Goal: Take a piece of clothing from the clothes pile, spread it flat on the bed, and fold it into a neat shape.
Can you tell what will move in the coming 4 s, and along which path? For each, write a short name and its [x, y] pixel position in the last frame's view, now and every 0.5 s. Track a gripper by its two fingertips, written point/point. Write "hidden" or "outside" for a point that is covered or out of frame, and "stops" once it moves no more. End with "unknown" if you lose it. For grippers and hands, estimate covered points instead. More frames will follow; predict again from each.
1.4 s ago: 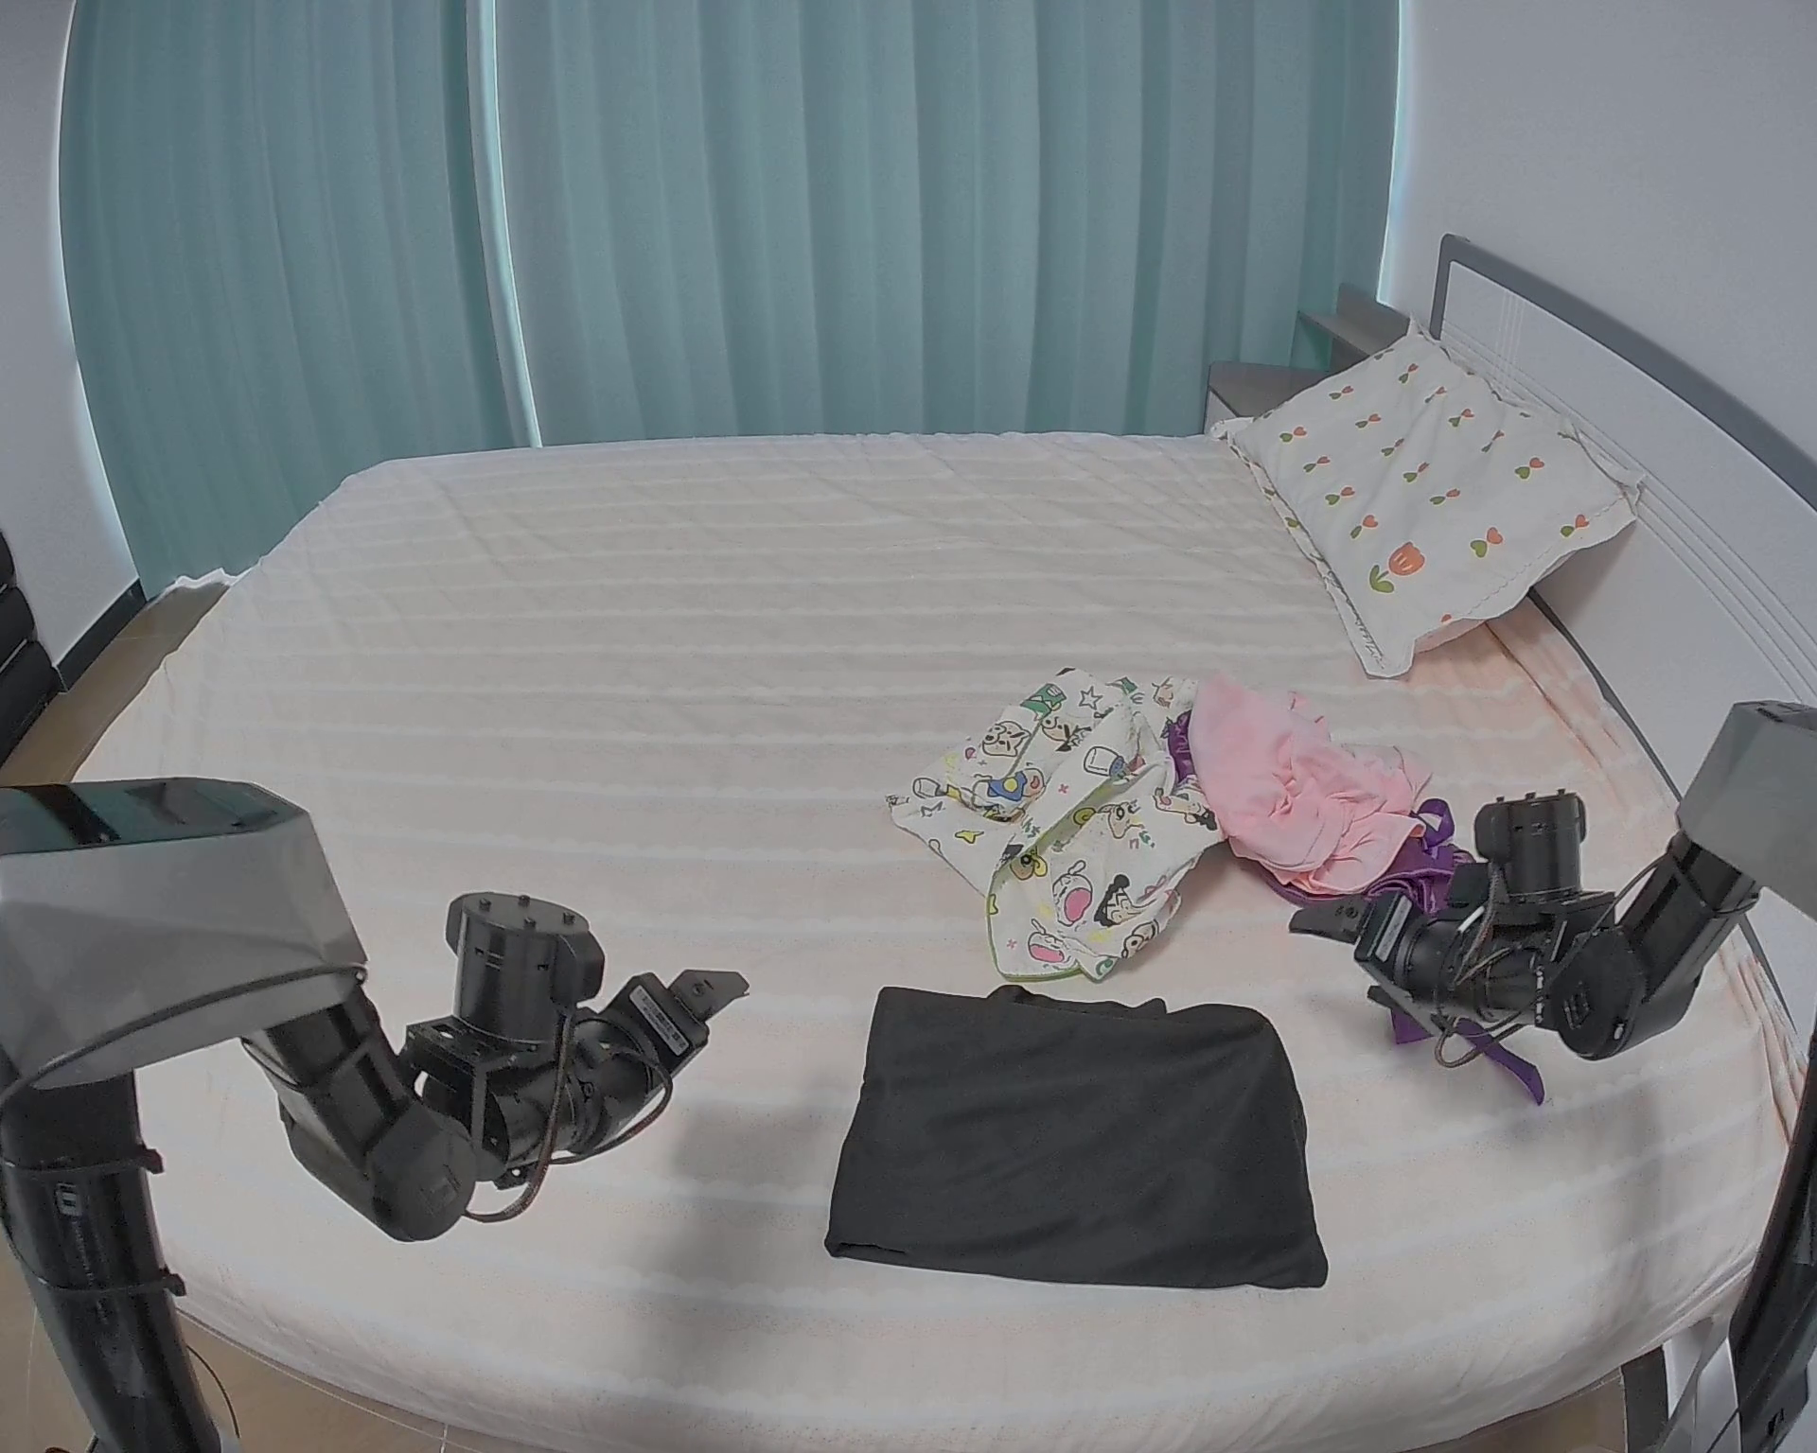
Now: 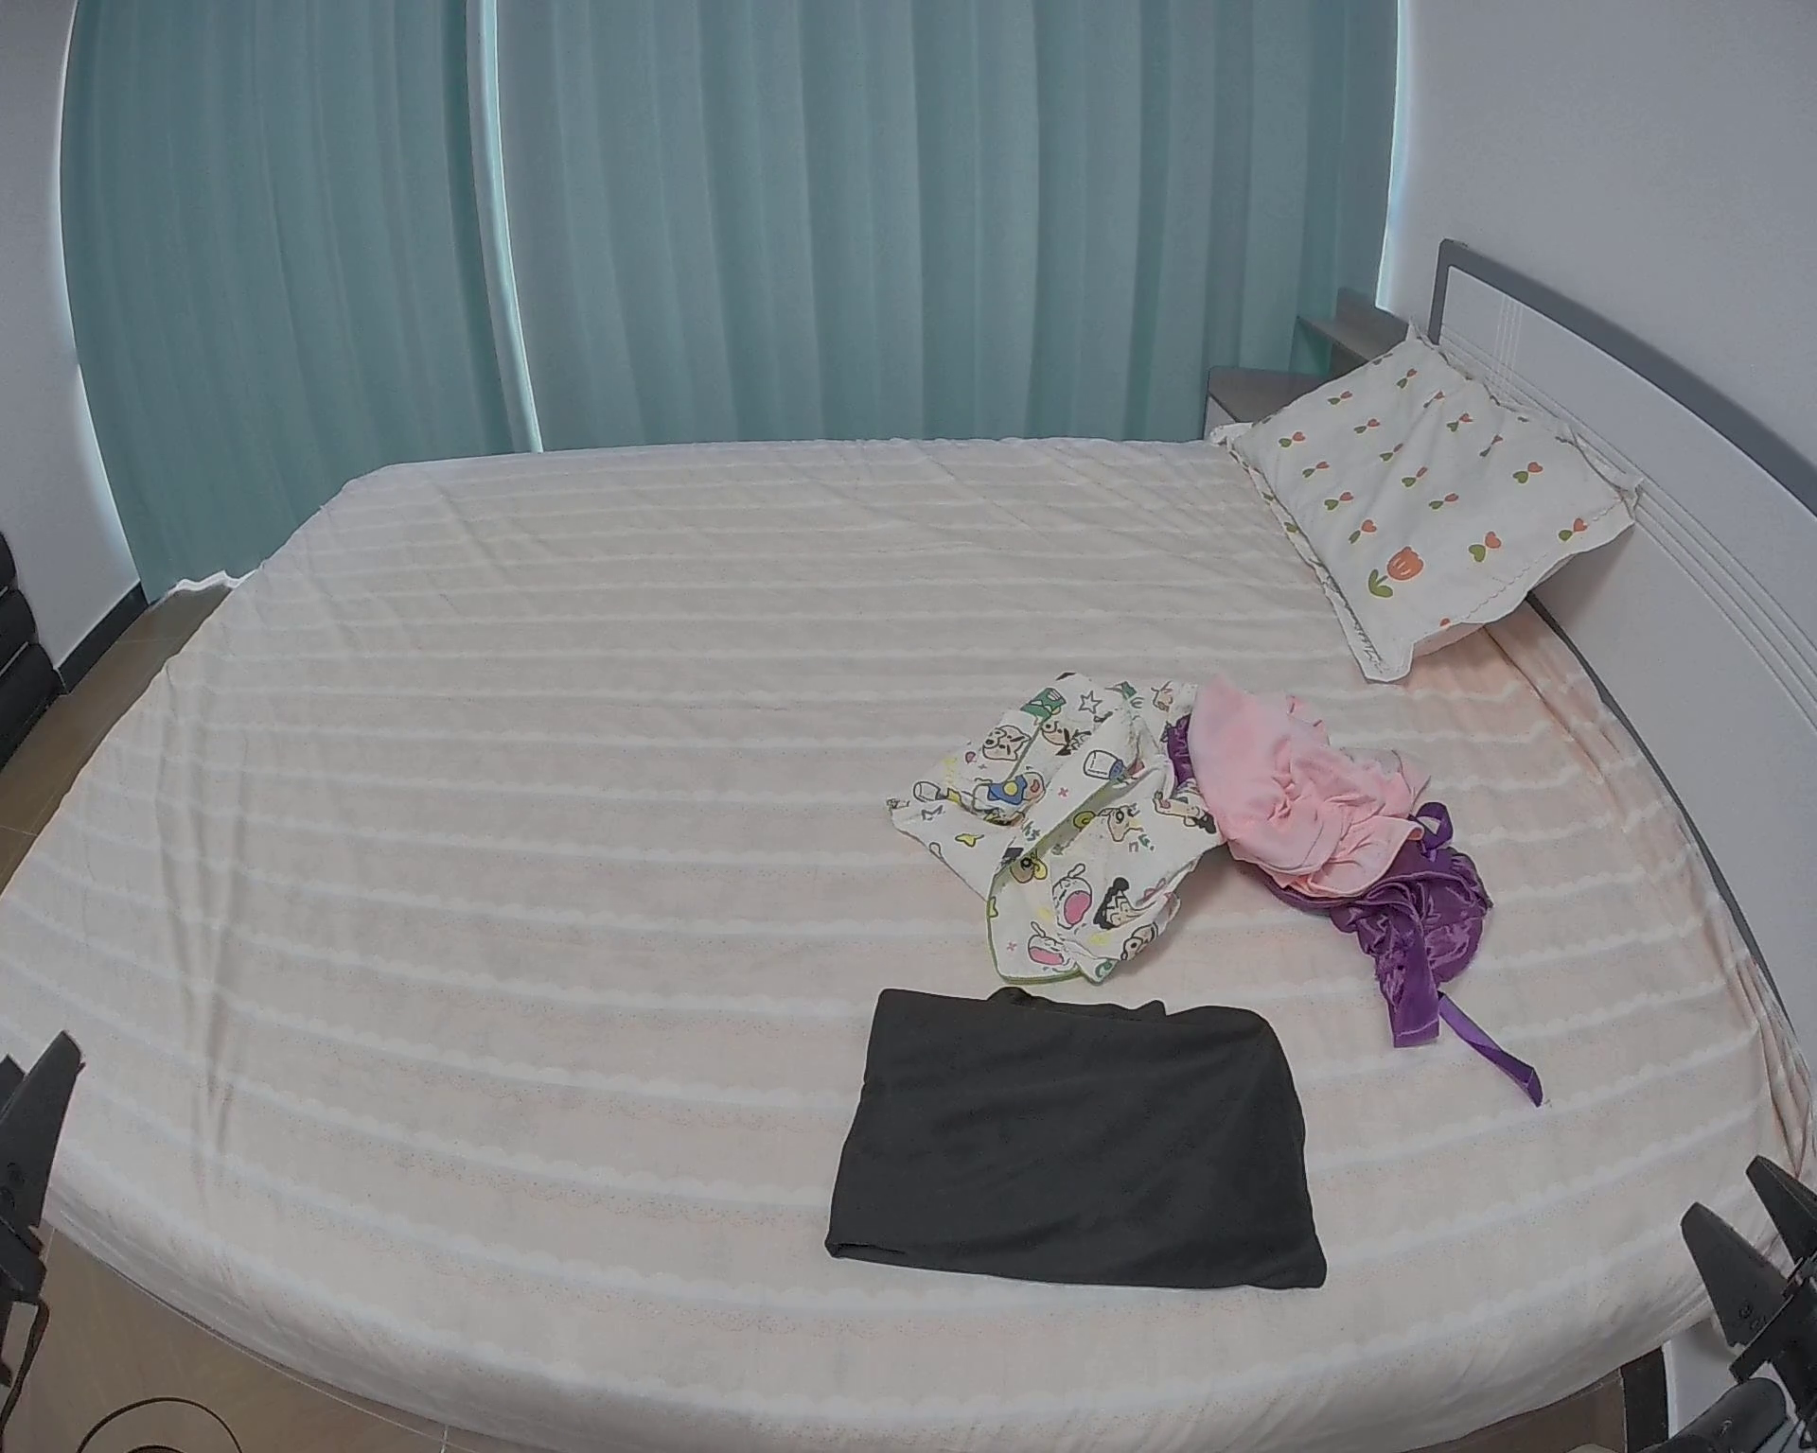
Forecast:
robot's left gripper: [13, 1067]/[68, 1046] outside/[33, 1141] [36, 1177]/[162, 1235] [100, 1215]/[233, 1296] stops
robot's right gripper: [1697, 1204]/[1755, 1162] [1700, 1235]/[1789, 1167] stops

